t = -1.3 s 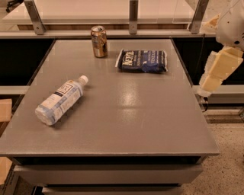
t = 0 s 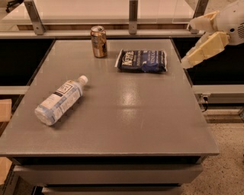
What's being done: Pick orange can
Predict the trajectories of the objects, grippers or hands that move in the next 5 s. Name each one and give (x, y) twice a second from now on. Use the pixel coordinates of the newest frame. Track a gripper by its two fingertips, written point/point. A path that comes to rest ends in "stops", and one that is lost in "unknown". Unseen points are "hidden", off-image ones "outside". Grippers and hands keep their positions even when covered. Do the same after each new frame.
robot gripper: (184, 65)/(190, 24) (163, 64)/(171, 25) (141, 62)/(152, 27) (143, 65)/(153, 28) (145, 68)/(154, 28) (143, 68)/(154, 25) (141, 63)/(157, 22) (140, 56)/(160, 18) (138, 51)/(159, 16) (133, 48)/(152, 15) (126, 46)/(143, 16)

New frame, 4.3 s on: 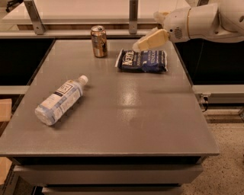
robot gripper: (135, 48)/(154, 15) (128, 46)/(146, 16) (122, 45)/(137, 17) (116, 44)/(133, 19) (111, 44)/(128, 21) (105, 43)/(122, 21) (95, 40)/(111, 19) (93, 41)/(108, 21) (92, 40)/(105, 23) (91, 38)/(101, 25) (90, 36)/(97, 27)

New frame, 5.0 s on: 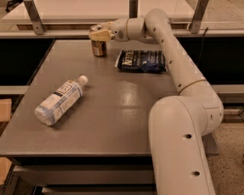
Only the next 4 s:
orange can: (98, 41) (98, 41) (98, 41) (99, 40) (102, 37) (103, 30) (104, 22) (104, 15) (102, 9)
robot gripper: (90, 36)/(97, 27) (90, 36)/(96, 27) (90, 36)/(96, 27) (91, 35)/(97, 26) (93, 32)/(99, 23) (94, 26)/(100, 17) (95, 17)/(101, 8) (94, 9)/(100, 2) (91, 1)/(98, 0)

